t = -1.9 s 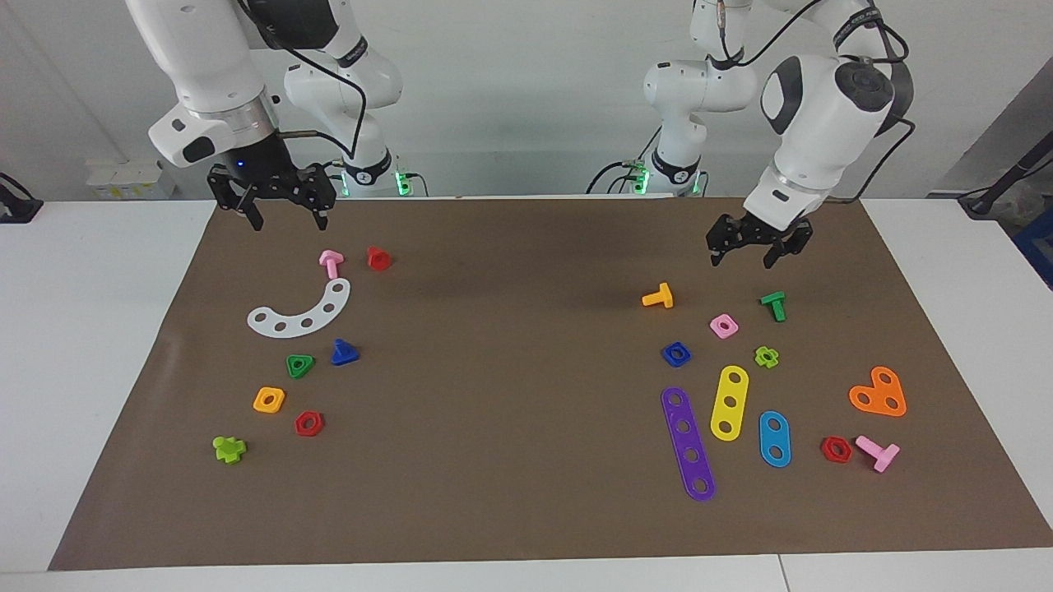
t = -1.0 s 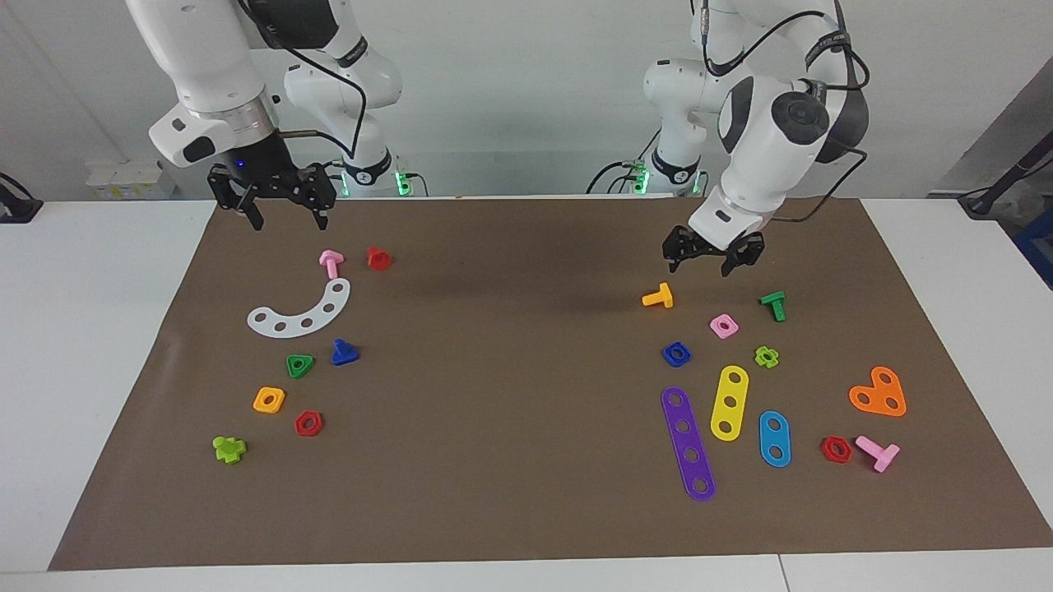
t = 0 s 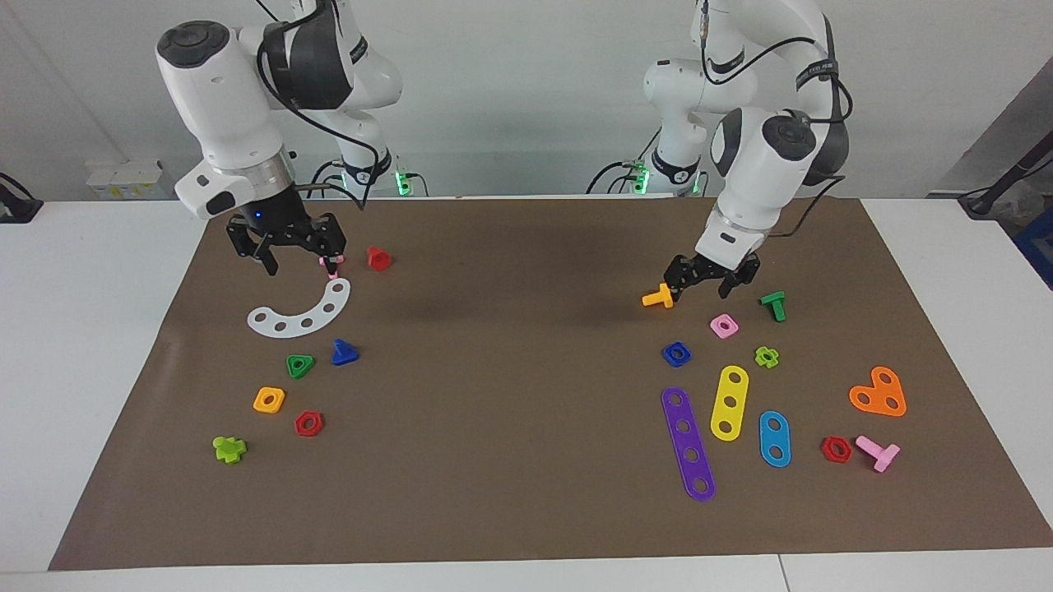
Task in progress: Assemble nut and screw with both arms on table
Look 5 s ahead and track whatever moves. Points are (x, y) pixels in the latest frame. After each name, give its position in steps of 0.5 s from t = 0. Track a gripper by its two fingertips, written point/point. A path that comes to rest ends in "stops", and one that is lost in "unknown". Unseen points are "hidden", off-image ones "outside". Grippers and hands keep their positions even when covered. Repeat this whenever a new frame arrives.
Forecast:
blue triangular-head screw: (344, 352) (344, 352) (344, 352) (344, 352) (344, 352) (344, 352) (357, 349) (413, 337) (466, 329) (525, 321) (545, 321)
robot's left gripper: (679, 294)/(724, 290) (665, 327)/(706, 324) (662, 351)/(694, 340) (655, 354)/(681, 342) (664, 353)/(675, 347) (661, 353)/(675, 347) (658, 349)/(697, 350) (659, 354)/(697, 365) (666, 358)/(688, 365) (666, 355)/(688, 360) (659, 351)/(681, 351)
robot's right gripper: (274, 267)/(329, 267) (286, 295)/(338, 295) (285, 296)/(339, 296) (298, 326)/(346, 326) (314, 350)/(355, 350) (320, 354)/(352, 353) (337, 355)/(347, 354) (406, 338)/(416, 338) (461, 330)/(470, 330) (523, 322)/(531, 322) (536, 324)/(545, 325)

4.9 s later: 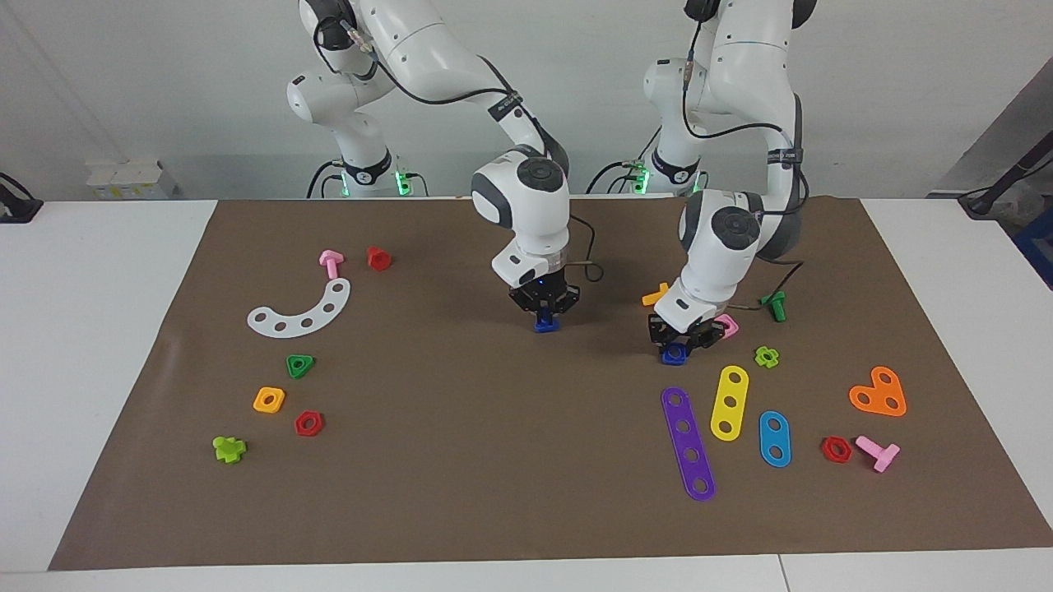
blue square nut: (673, 354) (636, 347) (593, 337) (557, 324) (547, 318) (538, 311) stops
robot's left gripper: (661, 351)/(684, 352) (628, 348)/(650, 346) (580, 338)/(601, 334) (540, 323)/(561, 319) (529, 311)/(550, 308) (526, 314)/(547, 310) (528, 317)/(549, 313) (522, 317)/(555, 311) (539, 317)/(569, 314) (591, 299)/(620, 298) (664, 265)/(688, 265)
robot's right gripper: (538, 324)/(546, 325) (520, 328)/(547, 330) (451, 305)/(499, 311) (365, 268)/(417, 272) (332, 253)/(385, 256) (290, 234)/(346, 235) (265, 224)/(323, 227) (267, 227)/(327, 230) (267, 226)/(327, 230) (272, 226)/(332, 229) (264, 226)/(322, 226)

